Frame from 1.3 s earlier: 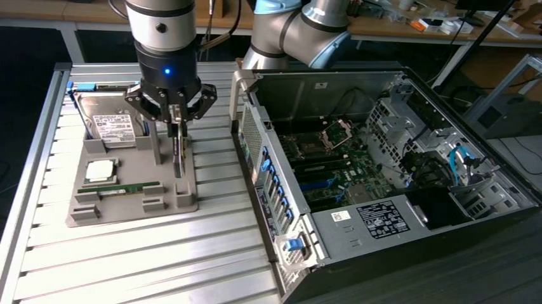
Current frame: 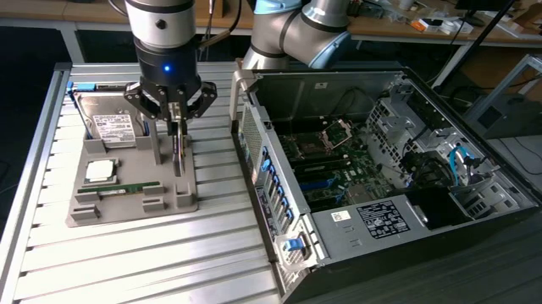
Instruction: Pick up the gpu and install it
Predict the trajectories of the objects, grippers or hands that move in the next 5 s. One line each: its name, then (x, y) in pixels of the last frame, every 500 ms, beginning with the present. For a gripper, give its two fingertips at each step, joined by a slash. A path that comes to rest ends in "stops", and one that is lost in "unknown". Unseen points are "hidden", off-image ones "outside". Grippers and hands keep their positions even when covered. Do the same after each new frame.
graphics card with metal bracket: (178, 142) (178, 140) (177, 137) (177, 135) (177, 131) (177, 130) (177, 128) (177, 126) stops
gripper: (187, 132)/(177, 133) (187, 131)/(177, 132) (187, 131)/(177, 131) (187, 128)/(176, 128) (186, 123)/(176, 124) (186, 121)/(175, 121) (186, 119)/(175, 120) (186, 118)/(175, 118) stops

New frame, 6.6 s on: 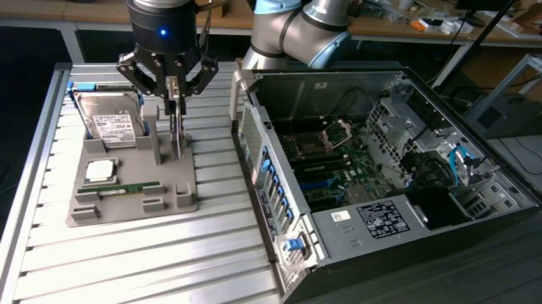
graphics card with metal bracket: (176, 120) (176, 118) (175, 117) (175, 115) (175, 114) (175, 113) (175, 112) (175, 111) stops
gripper: (185, 112)/(175, 112) (185, 111)/(174, 111) (185, 110)/(174, 110) (185, 108)/(174, 109) (185, 107)/(174, 107) (185, 105)/(174, 106) (185, 104)/(174, 105) (185, 104)/(174, 104) stops

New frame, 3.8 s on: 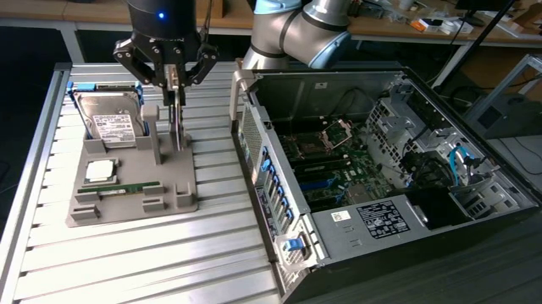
graphics card with metal bracket: (175, 110) (175, 109) (174, 108) (174, 107) (174, 105) (174, 104) (174, 102) (174, 101) stops
gripper: (185, 103)/(174, 103) (185, 102)/(173, 102) (185, 101)/(173, 101) (184, 99)/(173, 100) (184, 98)/(173, 99) (184, 97)/(173, 98) (184, 96)/(173, 96) (184, 95)/(173, 95) stops

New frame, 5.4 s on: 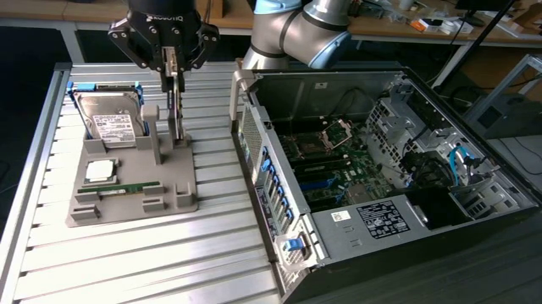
graphics card with metal bracket: (174, 95) (173, 94) (173, 92) (172, 91) (172, 89) (172, 88) (172, 86) (172, 85) (171, 83) stops
gripper: (184, 90)/(172, 90) (184, 88)/(172, 88) (184, 87)/(172, 87) (183, 86)/(172, 86) (183, 84)/(172, 84) (183, 83)/(171, 83) (183, 81)/(171, 81) (183, 80)/(171, 80) (183, 79)/(171, 79) stops

